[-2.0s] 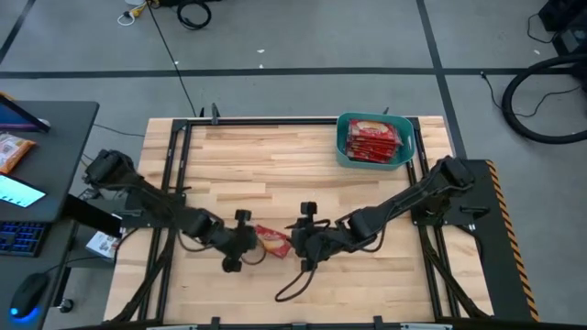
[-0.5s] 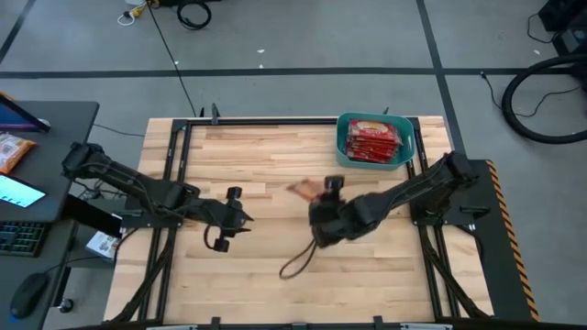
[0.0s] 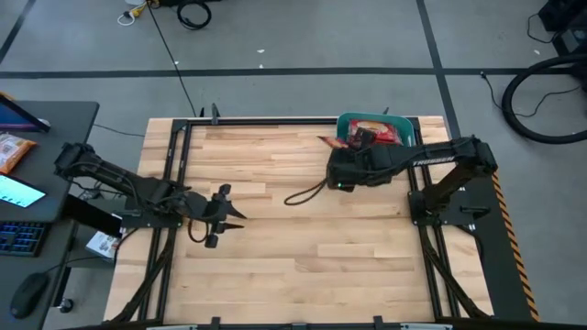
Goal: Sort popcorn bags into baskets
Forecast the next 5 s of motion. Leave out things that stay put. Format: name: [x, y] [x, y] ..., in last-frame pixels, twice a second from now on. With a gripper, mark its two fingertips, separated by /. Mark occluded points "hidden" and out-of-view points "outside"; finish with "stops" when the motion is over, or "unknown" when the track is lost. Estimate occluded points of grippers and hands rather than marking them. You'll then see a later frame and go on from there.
red popcorn bag: [340, 146] hidden [368, 134] [373, 132] [374, 134] [375, 132] [376, 131] [378, 131] stops
robot's left gripper: [247, 219]/[245, 227] [249, 208]/[248, 217] [247, 207]/[246, 215] [246, 208]/[244, 216] [246, 208]/[244, 216] [246, 208]/[244, 216] [246, 209]/[244, 217] [246, 209]/[244, 217] [246, 209]/[244, 217] [245, 211]/[243, 219] [226, 202]/[224, 210]
robot's right gripper: [344, 156]/[345, 153] [354, 138]/[356, 136] [355, 126]/[356, 124] [363, 124]/[364, 122] [381, 135]/[382, 132] [361, 131]/[365, 125] [347, 128]/[351, 123] [348, 127]/[357, 118] [359, 123]/[370, 115] [344, 126]/[354, 118] [330, 133]/[340, 124]

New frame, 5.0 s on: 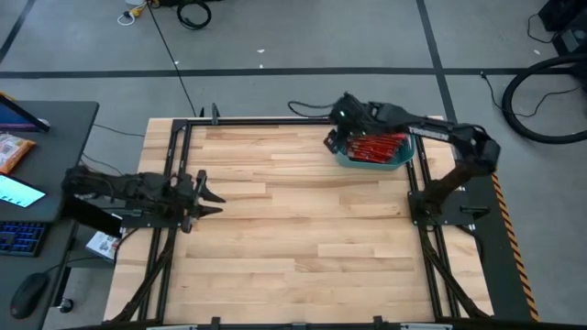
robot's left gripper: [226, 202]/[224, 210] [222, 192]/[221, 199] stops
robot's right gripper: [329, 135]/[339, 126] [334, 155]/[342, 146] [339, 168]/[344, 160] [344, 176]/[349, 167] [349, 178]/[352, 170] stops

